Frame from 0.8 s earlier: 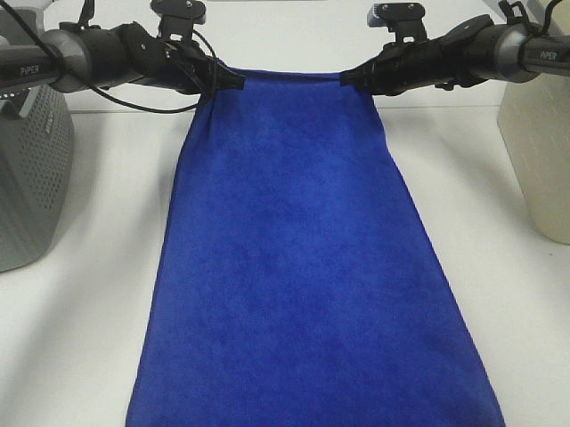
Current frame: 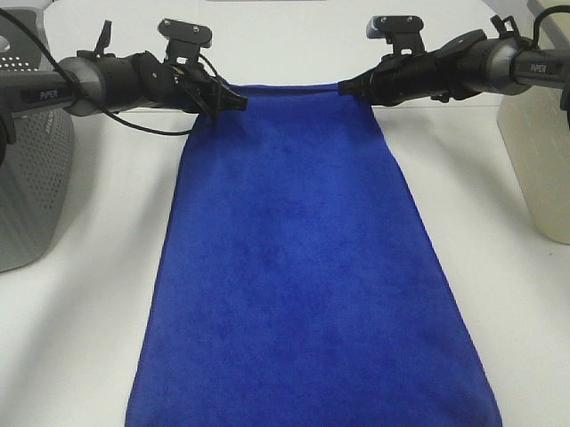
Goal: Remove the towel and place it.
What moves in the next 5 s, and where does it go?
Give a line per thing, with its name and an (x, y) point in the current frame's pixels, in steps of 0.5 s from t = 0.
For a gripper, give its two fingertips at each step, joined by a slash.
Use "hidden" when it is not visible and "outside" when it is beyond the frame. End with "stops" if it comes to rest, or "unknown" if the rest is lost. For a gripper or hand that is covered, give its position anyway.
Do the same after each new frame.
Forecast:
left gripper: (245, 107)/(247, 100) (242, 108)/(244, 101) (239, 109)/(241, 102) (235, 105)/(238, 98) (228, 84)/(233, 73) outside outside outside outside outside outside
right gripper: (338, 85)/(340, 92) (338, 88)/(341, 96) (338, 92)/(342, 101) (342, 88)/(356, 96) (359, 59)/(411, 60) outside outside outside outside outside outside

